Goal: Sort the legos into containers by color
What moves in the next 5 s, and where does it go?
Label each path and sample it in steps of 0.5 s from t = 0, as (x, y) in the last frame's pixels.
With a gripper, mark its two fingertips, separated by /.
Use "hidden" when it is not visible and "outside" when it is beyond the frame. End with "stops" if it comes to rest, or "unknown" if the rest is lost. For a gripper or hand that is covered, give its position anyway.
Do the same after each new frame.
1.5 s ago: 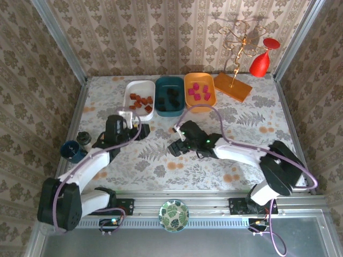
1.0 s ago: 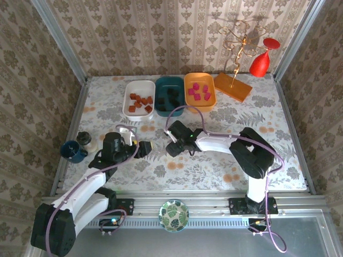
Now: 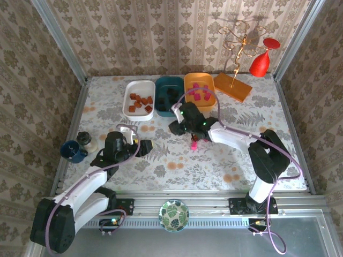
robot's left gripper: (142, 141)/(152, 142) (145, 140)/(155, 141) (149, 142)/(159, 143) (163, 139)/(171, 143) (165, 138)/(173, 142) (163, 137)/(172, 141) (163, 137)/(172, 141) (163, 138)/(172, 142) (161, 135)/(171, 140) (162, 136)/(171, 141) (166, 137)/(175, 141)
robot's right gripper: (172, 126)/(177, 123) (167, 93)/(173, 93) (163, 91)/(174, 90) (189, 129)/(203, 125) (187, 148)/(200, 143) (188, 147)/(196, 145) (188, 146)/(193, 144) (191, 130)/(196, 130) (190, 102)/(194, 103) (194, 89)/(200, 89) (196, 99)/(207, 98)

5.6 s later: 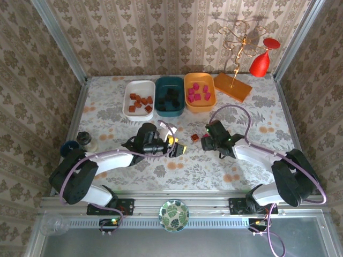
pink lego brick: (206, 138) hidden hidden hidden hidden hidden (206, 104) hidden (208, 105) stops
robot's left gripper: (178, 140)/(186, 147) (178, 140)/(185, 147) (177, 140)/(185, 147) (177, 140)/(185, 147) (175, 137)/(184, 143) (174, 115)/(185, 121) (172, 114)/(184, 121) (150, 129)/(162, 133) (148, 135)/(160, 139) (149, 135)/(160, 140) (144, 135)/(157, 138)
robot's right gripper: (206, 142)/(219, 139) (205, 142)/(215, 140) (207, 135)/(214, 135) (206, 130)/(213, 130) (204, 124)/(210, 124) (197, 99)/(203, 99) (198, 90)/(207, 91) (189, 118)/(203, 115) (190, 142)/(204, 138) (190, 140)/(198, 136) (181, 135)/(186, 134)

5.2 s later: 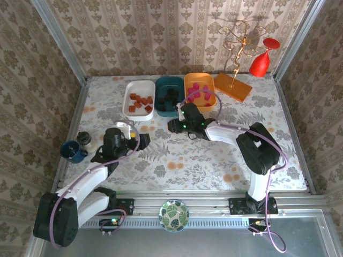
robot's left gripper: (135, 134)/(148, 135) (126, 123)/(138, 121) (124, 121)/(136, 119) (125, 122)/(137, 120) (124, 121)/(136, 119) (125, 114)/(139, 115) (100, 116)/(120, 113) (94, 126)/(114, 123) (102, 118)/(121, 118) (104, 121)/(122, 121) (104, 121)/(122, 121)
robot's right gripper: (169, 126)/(174, 125) (147, 104)/(152, 104) (140, 98)/(144, 98) (138, 99)/(146, 99) (147, 90)/(158, 89) (189, 102)/(207, 95) (232, 115)/(254, 115) (245, 121)/(266, 125) (232, 121)/(251, 121) (229, 120)/(248, 120) (229, 120)/(248, 120)

